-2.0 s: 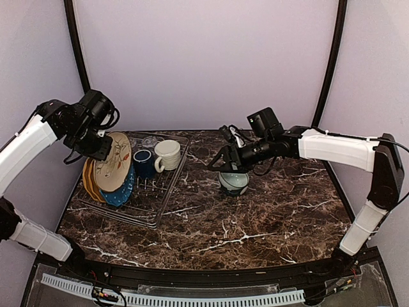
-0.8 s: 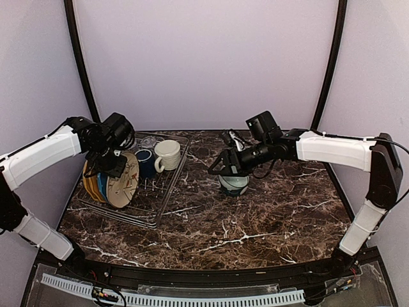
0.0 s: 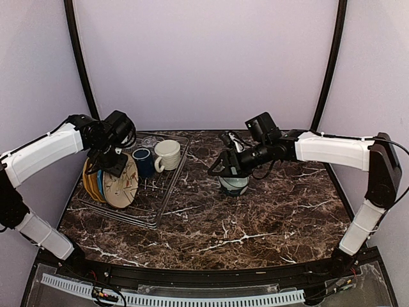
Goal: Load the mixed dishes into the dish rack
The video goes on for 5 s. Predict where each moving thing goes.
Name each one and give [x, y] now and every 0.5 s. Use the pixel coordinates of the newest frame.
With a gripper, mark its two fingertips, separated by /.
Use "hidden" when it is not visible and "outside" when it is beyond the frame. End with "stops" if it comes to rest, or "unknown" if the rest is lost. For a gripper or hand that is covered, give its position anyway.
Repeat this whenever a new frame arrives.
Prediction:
pale green bowl: [234, 179] [234, 179] [234, 179] [234, 179] [234, 178] [224, 157] [206, 145] [189, 148] [185, 150] [184, 152] [183, 153]
robot's left gripper: [107, 166]/[120, 171] [108, 151]/[125, 158] [115, 136]/[134, 141] [127, 136]/[144, 141] [128, 138]/[145, 143] [132, 142]/[150, 146] [156, 154]/[169, 153] [167, 153]/[177, 155] [171, 153]/[177, 155] [171, 157]/[176, 159] [169, 158]/[173, 159]
robot's right gripper: [209, 173]/[220, 175] [211, 173]/[224, 174] [222, 169]/[238, 165] [221, 181]/[230, 176] [224, 183]/[225, 182] [225, 173]/[226, 172] [205, 146]/[205, 146] [192, 149]/[192, 148] [190, 150]/[190, 150] [189, 153]/[189, 153] [187, 153]/[187, 153]

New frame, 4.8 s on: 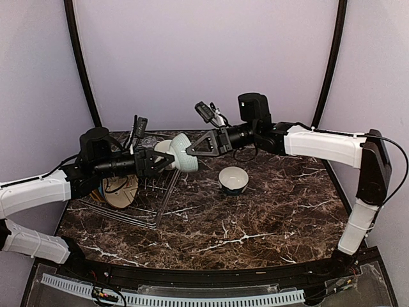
pale green bowl: [183, 153] [183, 153] [179, 157] [167, 166] [155, 172] [147, 175] [141, 183] [138, 191] [137, 194] stops
robot's left gripper: [169, 157]/[174, 159] [169, 158]/[174, 160] [168, 160]/[173, 161] [149, 161]/[156, 162] [141, 165]/[149, 166] [130, 167]/[140, 169] [124, 174]/[136, 178] [125, 181]/[137, 184] [125, 190]/[137, 193] [124, 193]/[136, 196] [122, 181]/[141, 186]
robot's right gripper: [187, 152]/[187, 153] [187, 153]/[187, 153] [186, 154]/[186, 154] [175, 160]/[175, 161] [167, 162]/[167, 164] [166, 164]/[167, 167] [168, 169]/[170, 171] [174, 170]/[176, 173] [191, 162]/[195, 164] [219, 175]/[228, 173] [239, 172]/[248, 168]

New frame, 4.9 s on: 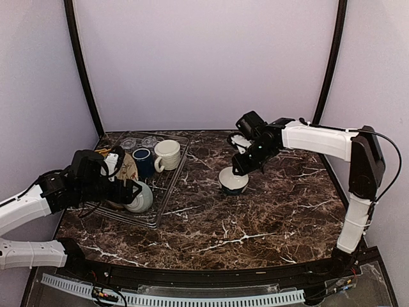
dark blue bowl with white interior: [233, 181] [233, 181] [231, 178] [216, 168] [200, 163] [200, 162] [200, 163] [194, 162] [167, 150] [147, 154] [146, 166]
robot's left gripper: [122, 183]/[141, 188] [126, 168]/[146, 172] [136, 166]/[157, 170] [164, 163]/[179, 160] [183, 165]/[193, 155] [192, 168]/[197, 158] [192, 168]/[197, 160] [187, 167]/[193, 162] [152, 139]/[168, 144] [141, 138]/[153, 154] [148, 148]/[153, 167]
robot's right gripper: [235, 172]/[244, 168] [243, 175]/[251, 171] [245, 174]/[246, 174] [225, 159]/[226, 158] [210, 153]/[212, 152] [208, 151]/[209, 150] [208, 153]/[209, 152] [200, 151]/[208, 146] [200, 151]/[209, 144] [205, 161]/[213, 155] [213, 162]/[220, 157]

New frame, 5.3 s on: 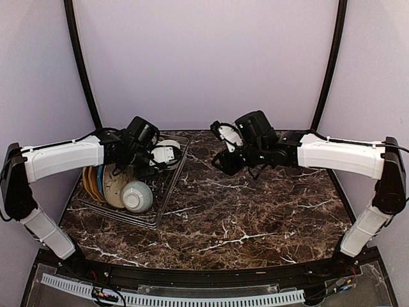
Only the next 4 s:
dark blue bowl with white interior: [148, 170] [152, 175] [153, 177] stops
robot's left gripper: [151, 153]/[154, 172] [154, 162]/[156, 181] [154, 165]/[156, 184] [153, 166]/[156, 188] [146, 162]/[152, 188] [134, 127]/[152, 152] [107, 98]/[134, 106] [98, 102]/[125, 106] [97, 103]/[123, 107]
robot's right gripper: [213, 163]/[221, 157] [215, 167]/[223, 162] [216, 167]/[224, 163] [216, 167]/[223, 163] [216, 169]/[224, 164] [229, 150]/[251, 140] [262, 117]/[288, 108] [275, 109]/[301, 101] [271, 109]/[297, 101]

